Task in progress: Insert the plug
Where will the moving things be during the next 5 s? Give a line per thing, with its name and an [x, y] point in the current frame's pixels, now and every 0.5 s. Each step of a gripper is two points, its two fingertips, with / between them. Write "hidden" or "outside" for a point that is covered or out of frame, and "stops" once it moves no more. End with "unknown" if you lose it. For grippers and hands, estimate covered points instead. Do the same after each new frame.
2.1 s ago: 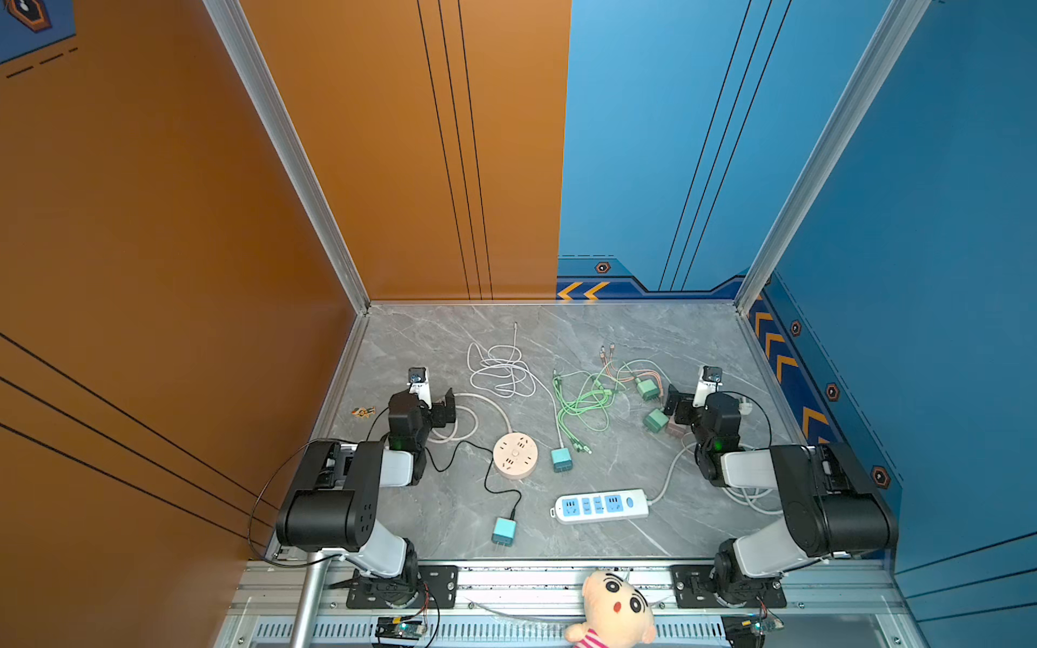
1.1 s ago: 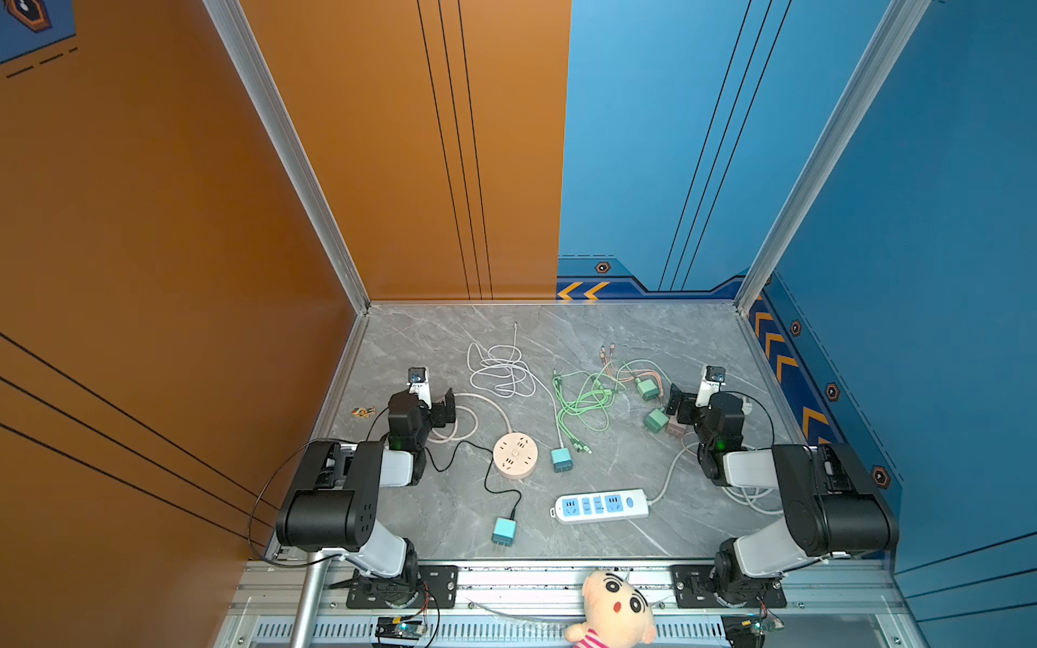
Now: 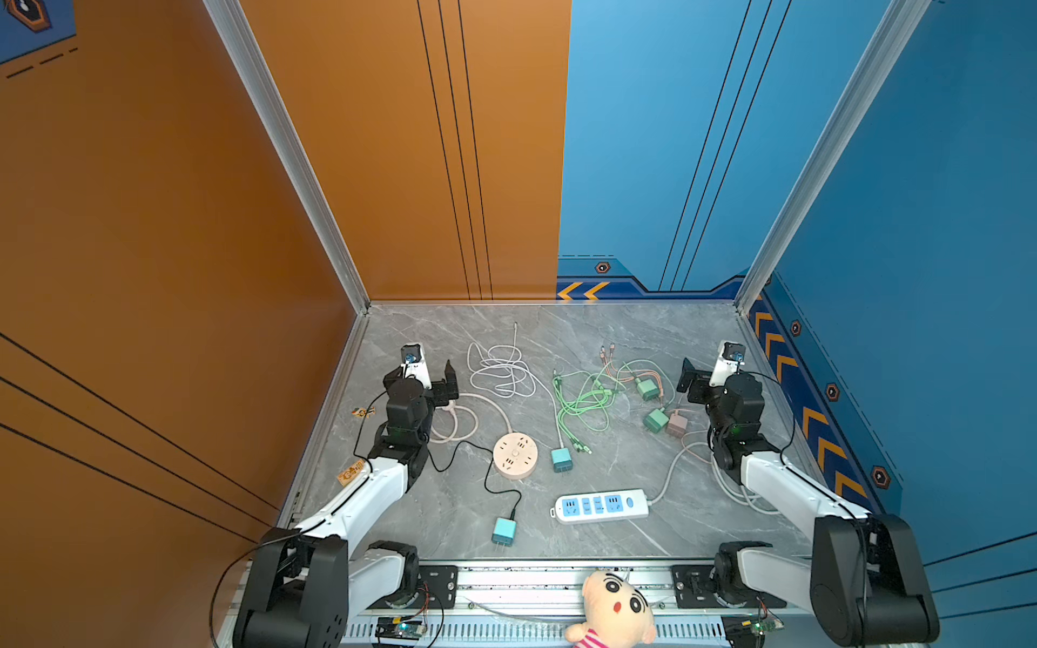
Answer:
robot's left gripper: [407, 366]/[449, 363] [442, 367]/[485, 370] [478, 412]/[515, 420] [480, 456]/[517, 465] [480, 510]/[517, 517] [483, 529]/[515, 534] [495, 535]/[517, 539] [499, 528]/[517, 531] [486, 496]/[504, 500] [470, 449]/[489, 454] [483, 430]/[500, 438]
robot's right gripper: [686, 360]/[728, 366] [655, 355]/[700, 354] [593, 370]/[633, 353] [592, 370]/[633, 354] [587, 376]/[627, 362] [578, 383]/[616, 371] [576, 384]/[615, 372] [571, 386]/[608, 375] [552, 387]/[583, 378] [530, 396]/[551, 393] [511, 405]/[525, 404]

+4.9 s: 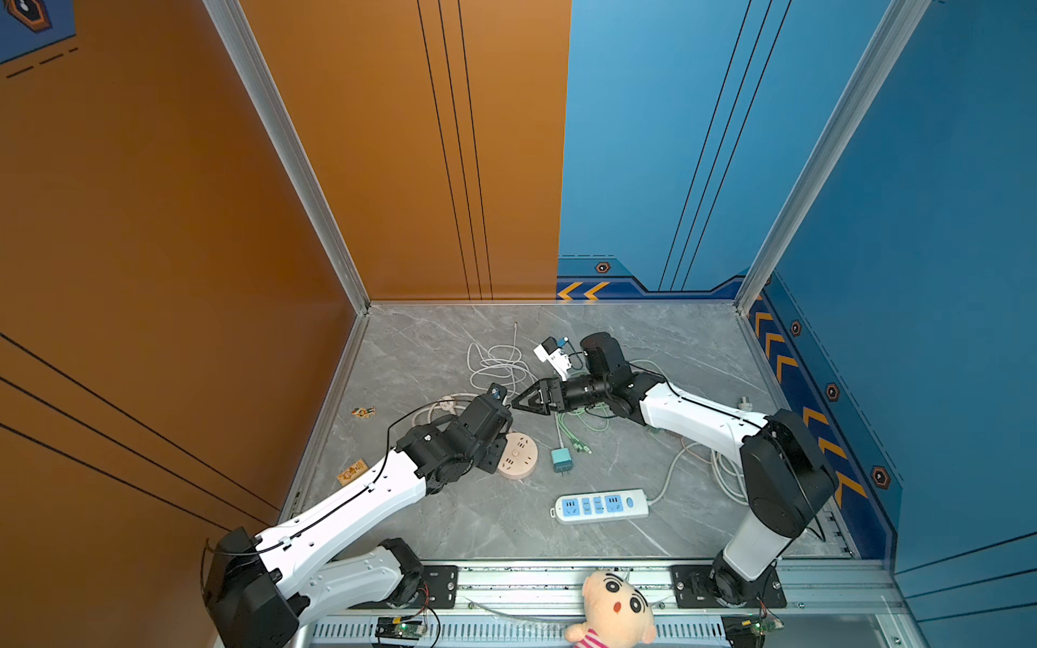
robot's left gripper: [479, 434]/[496, 442] [494, 423]/[510, 433] [499, 421]/[515, 431] [500, 422]/[516, 432] [497, 419]/[513, 429] [457, 401]/[490, 409] [434, 411]/[461, 407] [438, 420]/[463, 416] [436, 421]/[460, 416] stops
robot's right gripper: [513, 404]/[529, 403] [510, 411]/[523, 410] [505, 417]/[516, 416] [501, 423]/[507, 422] [499, 421]/[503, 420] [505, 409]/[510, 407] [521, 417]/[526, 411] [515, 425]/[521, 418] [516, 431]/[522, 424] stops

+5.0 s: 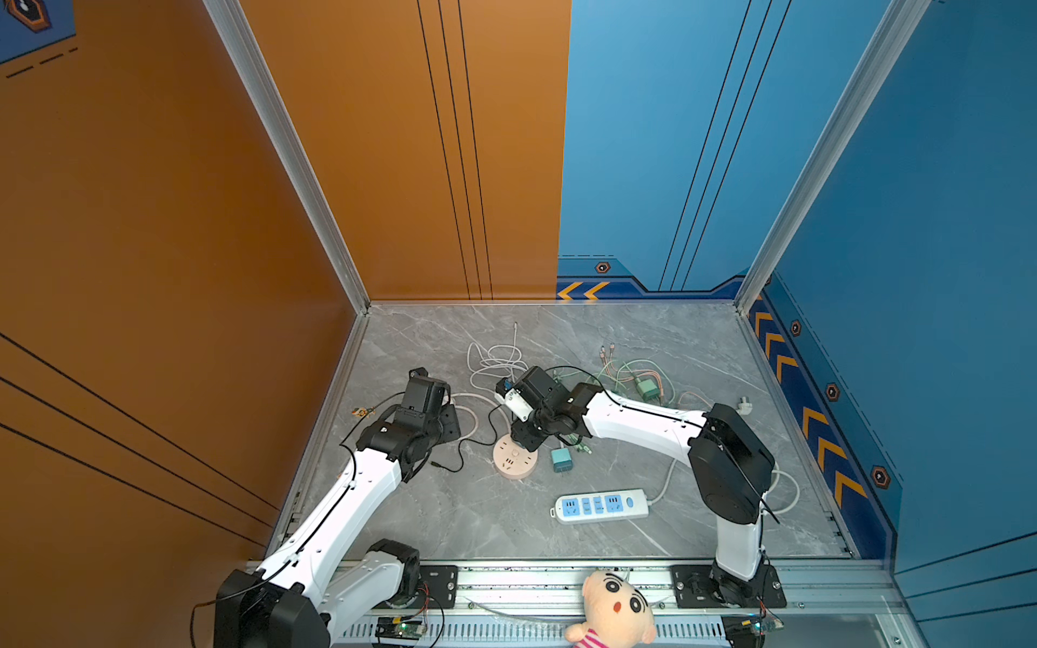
robot's left gripper: [431, 425]/[454, 419] [430, 425]/[453, 419] [430, 425]/[453, 418] [430, 425]/[453, 418] [430, 425]/[452, 417] [431, 422]/[452, 415] [431, 422]/[452, 415] [431, 423]/[452, 415] [431, 423]/[452, 415] [429, 422]/[452, 413] [453, 421]/[476, 416]
robot's right gripper: [514, 436]/[521, 429] [513, 436]/[520, 429] [513, 438]/[519, 430] [513, 438]/[519, 431] [512, 440]/[518, 433] [512, 443]/[518, 435] [510, 442]/[516, 435] [505, 437]/[511, 429] [511, 445]/[522, 432] [518, 449]/[530, 434] [549, 435]/[565, 420]

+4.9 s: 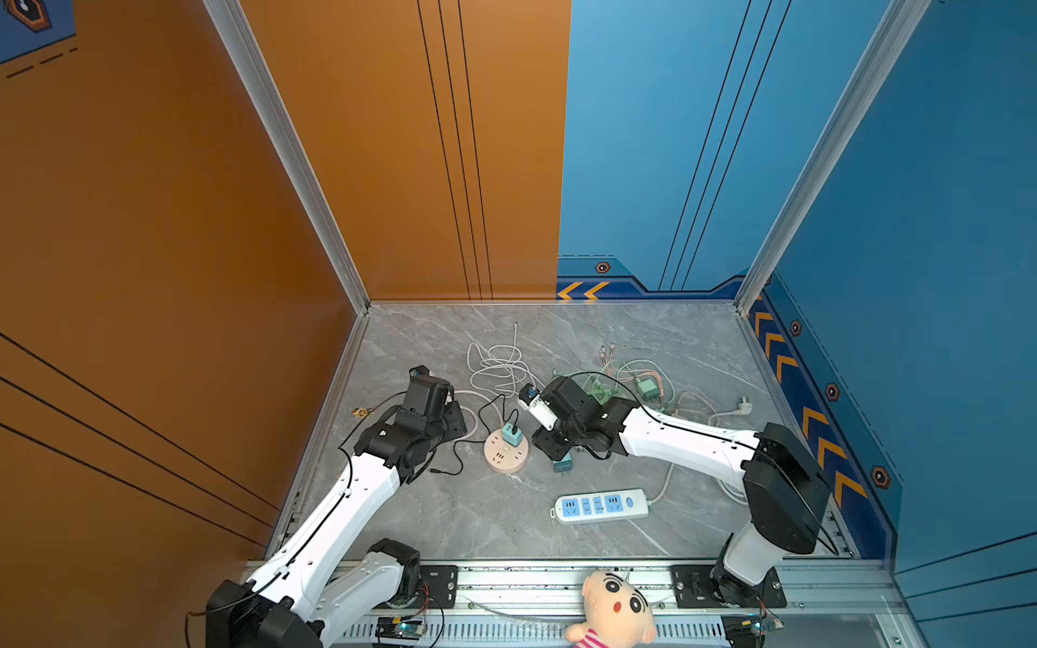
teal charger with green cable: [561, 460] hidden hidden hidden hidden hidden hidden hidden hidden hidden [546, 428]
robot's left gripper: [438, 422]/[461, 415] [508, 437]/[535, 437] [548, 454]/[574, 455] [554, 461]/[579, 460] [558, 462]/[575, 463] [553, 429]/[570, 435] [550, 424]/[566, 434] [545, 425]/[561, 436] [537, 426]/[553, 437] [532, 424]/[550, 435] [491, 394]/[523, 406]
robot's right gripper: [534, 442]/[548, 427] [588, 409]/[608, 401] [610, 394]/[632, 394] [613, 394]/[633, 396] [608, 395]/[628, 398] [594, 400]/[609, 403] [566, 409]/[577, 410] [548, 422]/[556, 422] [540, 426]/[546, 425] [538, 425]/[541, 424] [544, 421]/[549, 418]

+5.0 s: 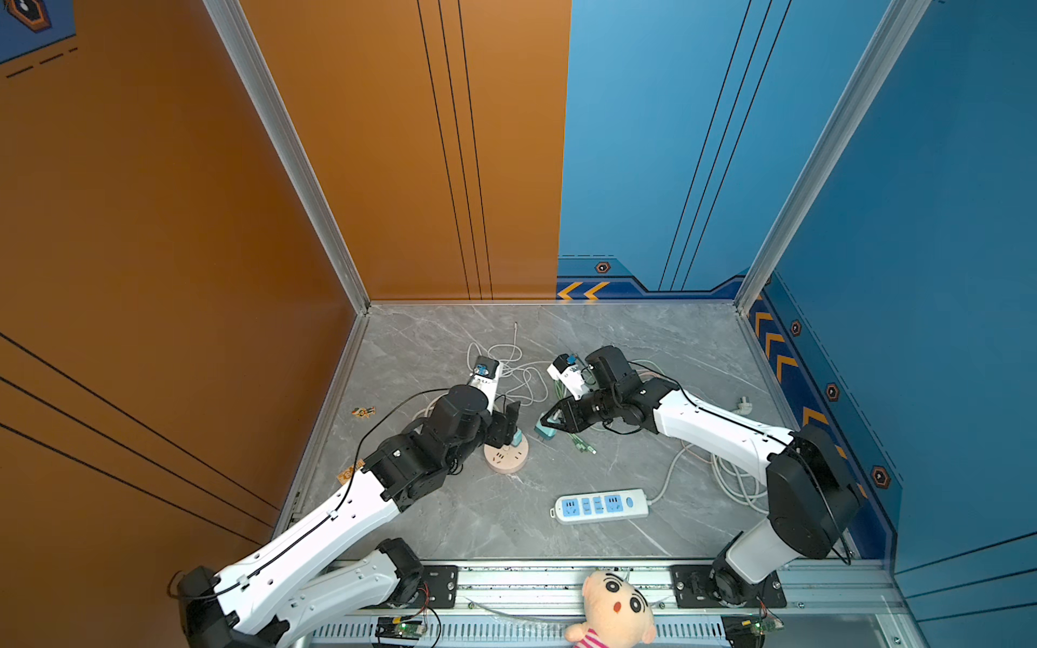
teal charger with green cable: [546, 428] [518, 426] hidden hidden hidden hidden hidden hidden hidden hidden hidden
robot's left gripper: [485, 393]/[518, 404] [424, 411]/[451, 406] [425, 436]/[446, 429] [430, 449]/[450, 440] [432, 450]/[452, 441] [432, 449]/[452, 440] [432, 448]/[452, 439] [432, 448]/[452, 439] [433, 448]/[452, 439] [451, 443]/[467, 437] [469, 450]/[474, 447]
robot's right gripper: [543, 421]/[549, 419] [517, 421]/[523, 415] [494, 441]/[500, 433] [491, 439]/[496, 431] [487, 443]/[493, 434] [490, 448]/[495, 440] stops

